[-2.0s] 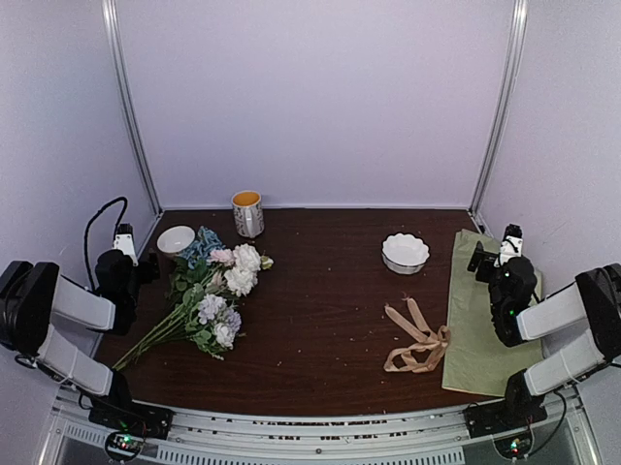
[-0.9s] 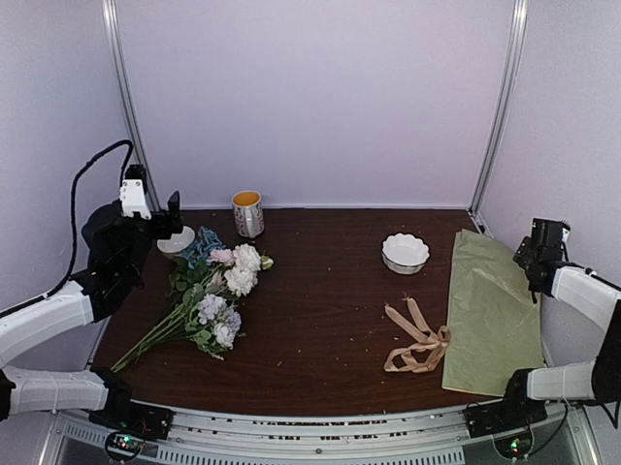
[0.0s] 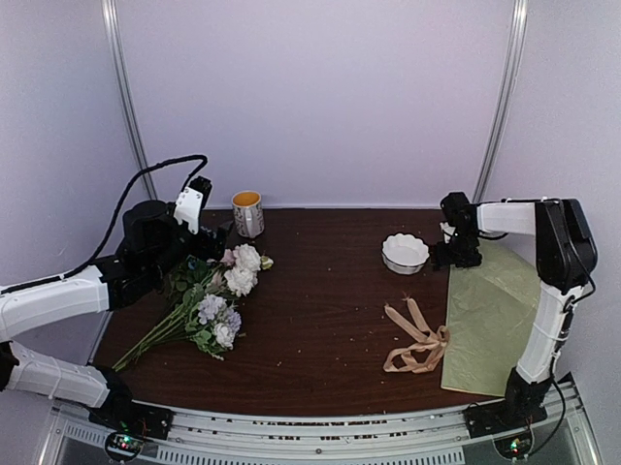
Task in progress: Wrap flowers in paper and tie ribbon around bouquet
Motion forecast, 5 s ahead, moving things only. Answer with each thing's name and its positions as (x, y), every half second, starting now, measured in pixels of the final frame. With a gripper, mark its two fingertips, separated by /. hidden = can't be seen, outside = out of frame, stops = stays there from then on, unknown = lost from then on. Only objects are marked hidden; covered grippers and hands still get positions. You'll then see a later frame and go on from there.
green and peach wrapping paper: (490, 315) (490, 315) (490, 315) (486, 313) (454, 304) (451, 305) (464, 296) (476, 286) (481, 249) (493, 209) (484, 210)
tan ribbon: (418, 341) (418, 341) (418, 341) (415, 341) (363, 310) stops
robot's left gripper: (195, 207)/(232, 224) (197, 206)/(233, 226) (204, 198)/(240, 220) (211, 194)/(245, 218) (211, 197)/(244, 221) (216, 203)/(249, 227) (255, 241)/(281, 267) (274, 264)/(294, 284) (311, 288)/(324, 313) (373, 299)/(379, 325) (380, 284)/(386, 315)
robot's right gripper: (435, 268)/(465, 265) (447, 260)/(477, 260) (520, 264)/(552, 272) (503, 273)/(531, 283) (481, 266)/(498, 277) (490, 256)/(507, 269) (492, 263)/(492, 263) (515, 181)/(515, 181) (492, 130)/(493, 130) (511, 103)/(512, 103) (502, 85)/(503, 85)

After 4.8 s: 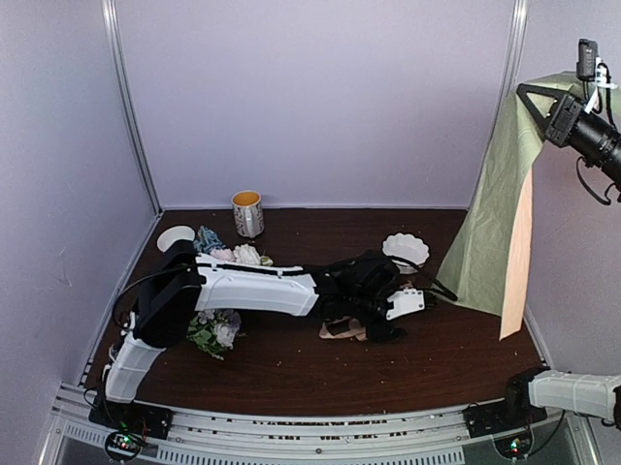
green and peach wrapping paper: (504, 205) (443, 218) (383, 230) (365, 225) (347, 220) (331, 215) (323, 215) (315, 216) (307, 216) (299, 216) (292, 217)
white scalloped bowl: (405, 253) hidden hidden hidden hidden (405, 253) (410, 251) (415, 250) (419, 249) (424, 248) (429, 247)
robot's left gripper: (403, 306)/(405, 334) (296, 195)/(319, 236) (288, 170)/(315, 205) (278, 194)/(302, 230) (266, 191)/(293, 222) (271, 201)/(294, 236) (266, 203)/(299, 233) (280, 216)/(280, 216) (232, 166)/(232, 166) (220, 164)/(220, 164) (216, 164)/(216, 164)
robot's right gripper: (516, 88)/(516, 88) (441, 89)/(442, 90) (352, 113)/(353, 113) (321, 128)/(322, 128) (307, 135)/(308, 135) (297, 148)/(298, 148) (294, 149)/(295, 149) (288, 159)/(315, 144) (378, 224)/(392, 206) (371, 233)/(372, 233) (379, 251)/(380, 251)

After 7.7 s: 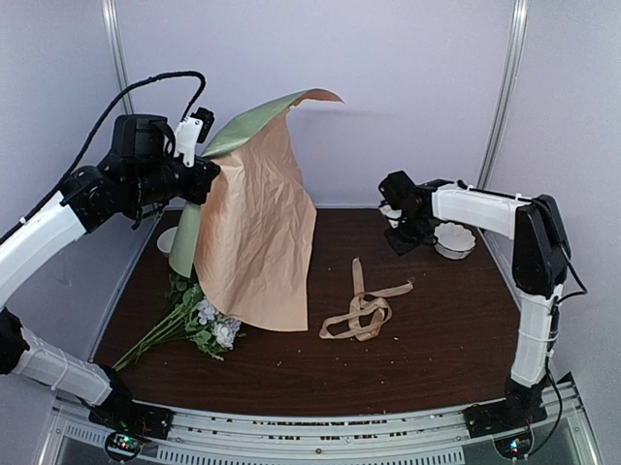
green and peach wrapping paper: (250, 218) (249, 215) (247, 220) (247, 222) (247, 224) (248, 226) (252, 229) (260, 232) (268, 231) (296, 230) (357, 254)
tan ribbon: (362, 309) (362, 309) (390, 310) (400, 314) (404, 316) (414, 305) (473, 283) (554, 278) (489, 320) (482, 324) (482, 324)
robot's left gripper: (217, 170)/(217, 170) (212, 170)/(212, 170) (216, 173)/(216, 173) (219, 174)/(219, 174) (219, 175)/(219, 175) (219, 175)/(219, 175) (225, 177)/(225, 177) (233, 179)/(233, 179) (245, 176)/(245, 176) (307, 154)/(308, 154) (354, 154)/(354, 154)
robot's right gripper: (404, 246)/(404, 245) (348, 304)/(349, 303) (418, 317)/(422, 314) (399, 310)/(431, 293) (378, 332)/(397, 318) (426, 295)/(426, 295) (546, 193)/(547, 194) (552, 181)/(553, 181) (452, 301)/(454, 301) (437, 261)/(471, 259) (463, 243)/(499, 245)

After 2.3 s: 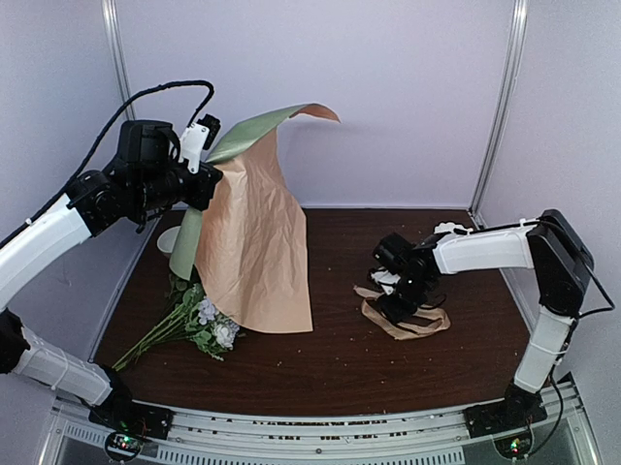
green and peach wrapping paper: (247, 225) (249, 228) (257, 232) (264, 232) (279, 229) (354, 242) (357, 277) (356, 320) (356, 330) stops
tan ribbon: (403, 315) (434, 288) (541, 274) (507, 309) (484, 323) stops
robot's left gripper: (219, 175)/(219, 175) (222, 177)/(222, 177) (231, 181)/(231, 181) (239, 175)/(239, 176) (266, 168)/(266, 168) (355, 152)/(355, 152) (288, 166)/(288, 166) (290, 262)/(290, 262) (271, 260)/(288, 269) (255, 225)/(278, 242) (282, 290)/(298, 309)
robot's right gripper: (393, 317)/(393, 317) (514, 232)/(514, 232) (585, 152)/(585, 152) (460, 277)/(461, 277) (436, 284)/(470, 281) (455, 246)/(491, 247) (467, 246)/(505, 247) (438, 266)/(470, 264) (419, 300)/(448, 295) (413, 292)/(438, 283) (395, 312)/(419, 304)

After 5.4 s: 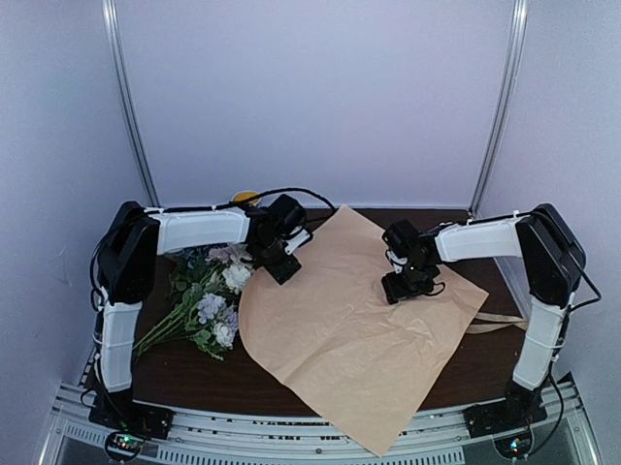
blue flower bunch: (189, 271) (189, 271) (189, 271) (189, 271) (189, 270) (187, 267) (180, 249) (186, 207) (226, 161) (264, 146) (282, 155)
pale pink peony stem: (197, 287) (197, 287) (197, 287) (198, 287) (198, 288) (198, 287) (196, 283) (192, 281) (185, 289) (181, 293) (181, 293)
dusty pink rose stem: (194, 298) (194, 298) (194, 298) (194, 298) (194, 298) (193, 298) (184, 294) (167, 292) (163, 302) stops
robot's left gripper: (273, 260)/(290, 278) (189, 211)/(210, 219) (158, 302)/(176, 302) (160, 300)/(171, 301) (157, 299)/(170, 300) (161, 299)/(167, 299) (162, 287)/(162, 287) (137, 221)/(137, 221) (190, 181)/(190, 181) (279, 187)/(279, 187) (293, 188)/(293, 188)
robot's right gripper: (389, 299)/(413, 292) (394, 268)/(418, 261) (394, 281)/(417, 271) (394, 282)/(418, 272) (394, 283)/(418, 272) (394, 285)/(418, 274) (394, 286)/(419, 275) (394, 282)/(419, 271) (340, 261)/(358, 249) (279, 244)/(296, 239) (290, 248)/(292, 248)

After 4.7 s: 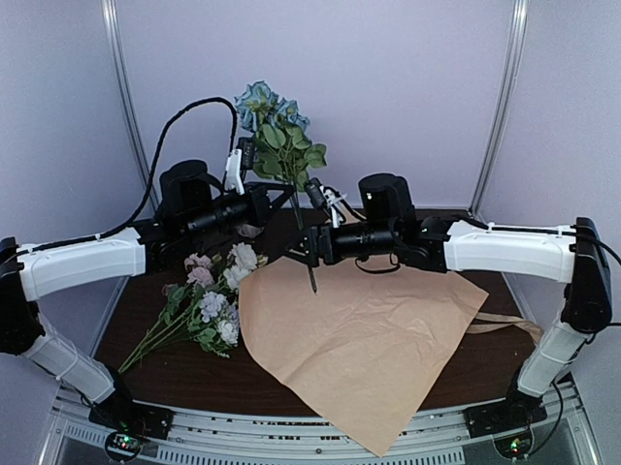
blue flower bunch: (281, 150) (282, 160) (319, 203) (317, 252) stops
pale pink peony stem: (181, 293) (181, 293) (181, 293) (181, 293) (181, 292) (175, 287) (167, 266) (204, 227) (273, 207) (306, 195) (325, 157)
dusty pink rose stem: (161, 306) (161, 306) (161, 306) (161, 306) (161, 306) (158, 298) (142, 256) (181, 212) (266, 254) (290, 274) (289, 275)
robot's left gripper: (291, 189)/(291, 189) (287, 193)/(297, 193) (189, 225)/(222, 222) (156, 289)/(181, 281) (164, 305)/(187, 297) (169, 287)/(173, 286) (148, 248)/(149, 248) (162, 204)/(162, 204) (256, 165)/(256, 165) (289, 164)/(289, 164) (303, 104)/(303, 104)
robot's right gripper: (279, 249)/(293, 245) (298, 250)/(300, 250) (336, 276)/(341, 275) (345, 288)/(365, 288) (351, 277)/(372, 273) (352, 284)/(374, 279) (355, 281)/(377, 275) (349, 251)/(369, 245) (323, 209)/(333, 204) (366, 190)/(376, 189) (336, 168)/(339, 185)

